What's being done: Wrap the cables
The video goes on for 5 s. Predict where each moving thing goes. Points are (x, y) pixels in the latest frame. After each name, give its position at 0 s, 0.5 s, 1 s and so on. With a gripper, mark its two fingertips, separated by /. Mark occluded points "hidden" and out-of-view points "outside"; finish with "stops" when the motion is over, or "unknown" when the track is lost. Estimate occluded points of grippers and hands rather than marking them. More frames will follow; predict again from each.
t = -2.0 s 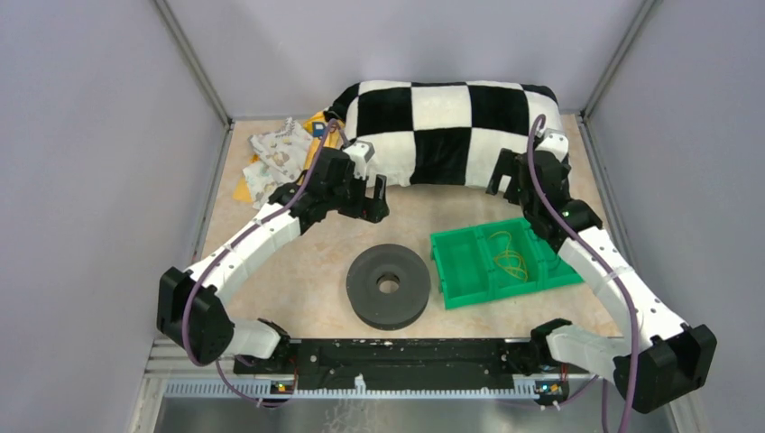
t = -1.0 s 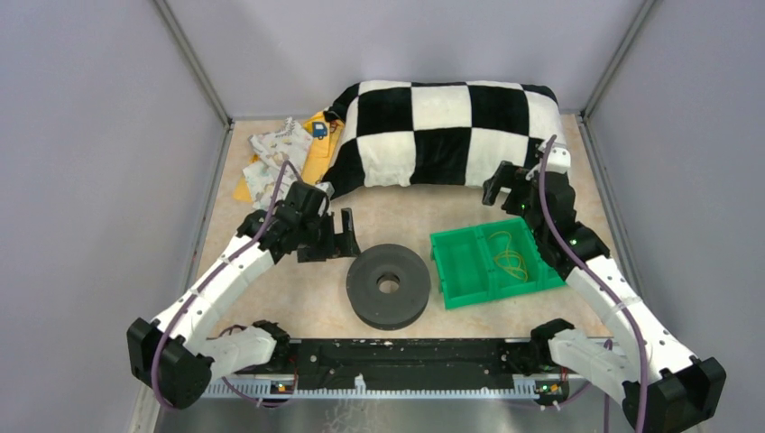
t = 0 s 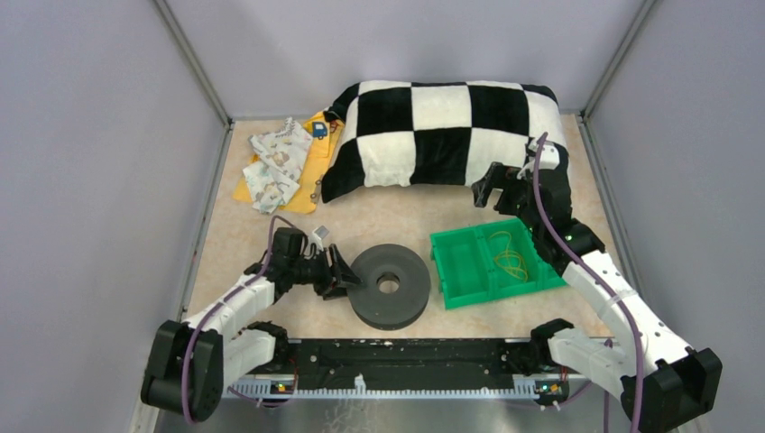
dark grey spool: (388, 286) (360, 225) (391, 182) (434, 185) (447, 194) (453, 199) stops
thin blue cable: hidden hidden hidden hidden hidden hidden hidden hidden hidden (507, 179) (468, 238)
robot's left gripper: (356, 291)/(365, 283) (357, 241)/(357, 241) (366, 189)/(366, 189) (408, 195)/(408, 195) (423, 195)/(423, 195) (434, 184)/(435, 192) (430, 165)/(433, 180) (394, 151)/(409, 185) (369, 176)/(391, 200) (363, 165)/(388, 184) (385, 131)/(402, 161)
robot's right gripper: (474, 185)/(508, 189) (470, 187)/(504, 190) (476, 187)/(512, 190) (489, 189)/(526, 195) (499, 195)/(537, 202) (511, 210)/(550, 220) (528, 219)/(562, 232) (525, 227)/(540, 231) (531, 229)/(532, 229) (521, 153)/(522, 152) (479, 181)/(480, 181)

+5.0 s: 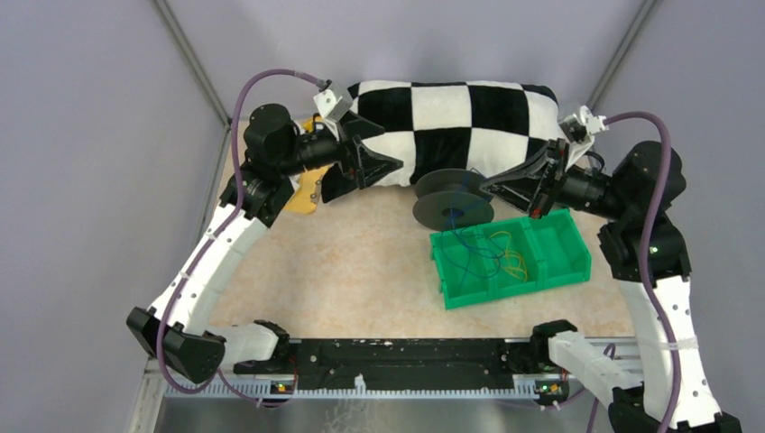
thin blue cable: (470, 239) (440, 215) (438, 215) (440, 223) (422, 202) (408, 186) (400, 176) (394, 155) (368, 178) (363, 196) (411, 175)
robot's left gripper: (384, 131)/(402, 161) (418, 151)/(429, 182) (431, 165)/(442, 189) (433, 180)/(438, 189) (422, 167)/(422, 167) (401, 111)/(401, 111) (400, 109)/(400, 109) (380, 108)/(380, 108) (337, 91)/(337, 91) (402, 114)/(402, 114) (429, 86)/(429, 86)
robot's right gripper: (480, 180)/(480, 180) (464, 187)/(464, 187) (456, 188)/(455, 188) (453, 186)/(453, 186) (448, 186)/(452, 177) (439, 197)/(462, 186) (420, 209)/(441, 199) (444, 193)/(476, 195) (504, 204)/(543, 214) (495, 189)/(533, 184) (442, 161)/(464, 149)

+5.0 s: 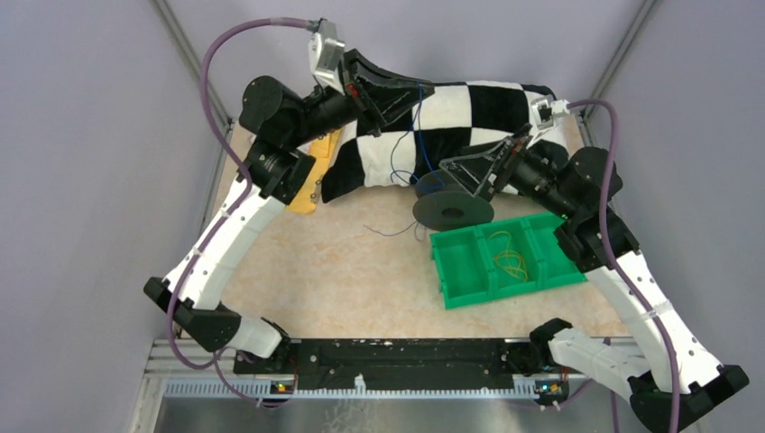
thin blue cable: (411, 175) (423, 160) (429, 161) (422, 142) (437, 144) (462, 165) (500, 208) (510, 236) (516, 263) (516, 252) (513, 238)
robot's left gripper: (432, 85)/(432, 85) (450, 46)/(450, 46) (447, 30)/(447, 30) (449, 25)/(449, 25) (448, 23)/(448, 23) (460, 64)/(460, 64) (504, 145)/(504, 145) (530, 169)/(532, 172) (533, 161)/(540, 173) (451, 132)/(465, 151) (429, 212)/(441, 228)
robot's right gripper: (442, 160)/(463, 148) (459, 163)/(483, 148) (441, 212)/(464, 194) (415, 212)/(432, 193) (409, 205)/(411, 203) (498, 181)/(499, 181) (500, 206)/(500, 206) (489, 228)/(489, 228) (541, 223)/(541, 223) (541, 204)/(542, 204) (525, 171)/(525, 171)

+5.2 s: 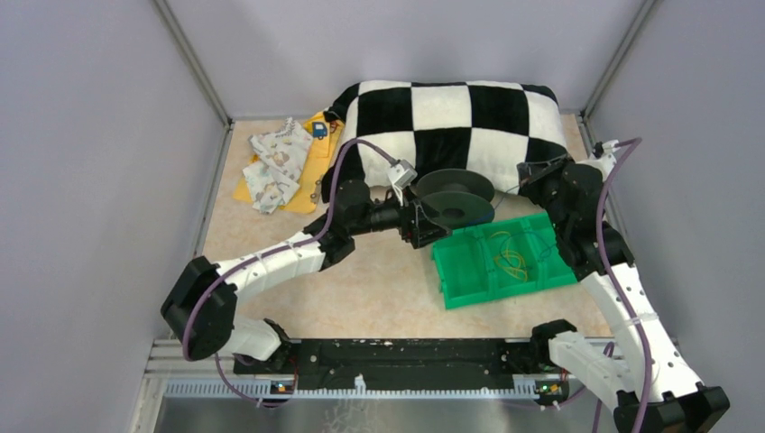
thin blue cable: (512, 233) (512, 224) (511, 222) (510, 222) (509, 223) (509, 224) (510, 228) (504, 235) (493, 230) (488, 224) (485, 224)
robot's left gripper: (439, 213)/(451, 230) (436, 222)/(447, 244) (448, 226)/(458, 251) (468, 225)/(478, 248) (477, 227)/(485, 245) (483, 230)/(485, 235) (478, 232)/(478, 232) (457, 220)/(457, 220) (432, 212)/(432, 212) (431, 192)/(431, 192) (431, 192)/(431, 192)
robot's right gripper: (521, 164)/(521, 164) (515, 155)/(515, 155) (511, 148)/(511, 148) (507, 146)/(507, 146) (504, 147)/(504, 147) (504, 150)/(504, 150) (523, 156)/(523, 157) (493, 189)/(517, 208) (484, 203)/(511, 205) (471, 225)/(489, 225) (463, 188)/(482, 168)

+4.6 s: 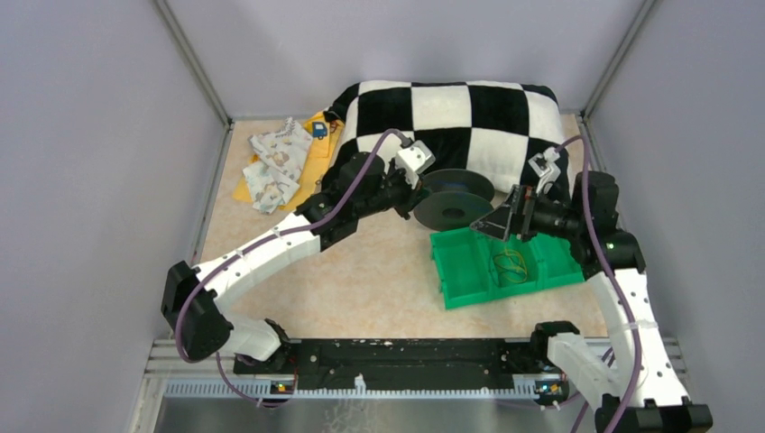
robot's left gripper: (431, 192)/(431, 192) (431, 192)/(431, 192) (432, 195)/(432, 195) (418, 182)/(439, 210) (400, 165)/(422, 189) (416, 164)/(435, 187) (425, 164)/(443, 187) (433, 162)/(449, 186) (441, 162)/(452, 189) (438, 152)/(445, 179) (443, 150)/(448, 175)
robot's right gripper: (471, 224)/(489, 222) (460, 187)/(480, 167) (451, 174)/(451, 174) (478, 177)/(478, 177) (495, 186)/(496, 186) (493, 176)/(493, 176) (490, 180)/(490, 180) stops

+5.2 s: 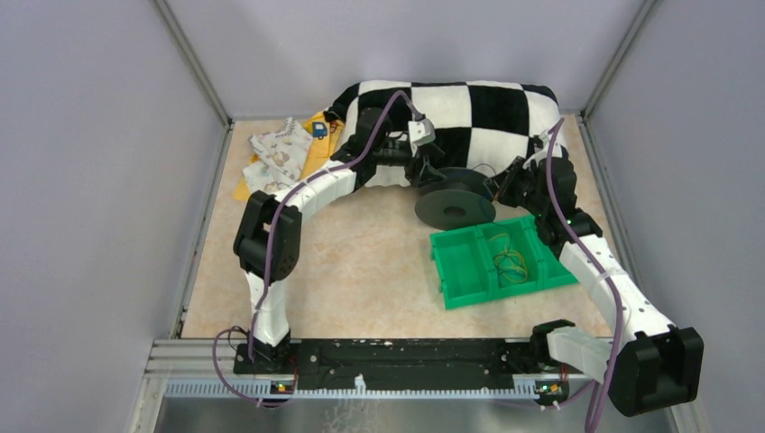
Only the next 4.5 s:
robot's left gripper: (444, 155)/(448, 178) (446, 159)/(449, 179) (448, 163)/(449, 180) (448, 168)/(449, 181) (448, 168)/(449, 180) (448, 167)/(449, 181) (447, 169)/(449, 184) stops

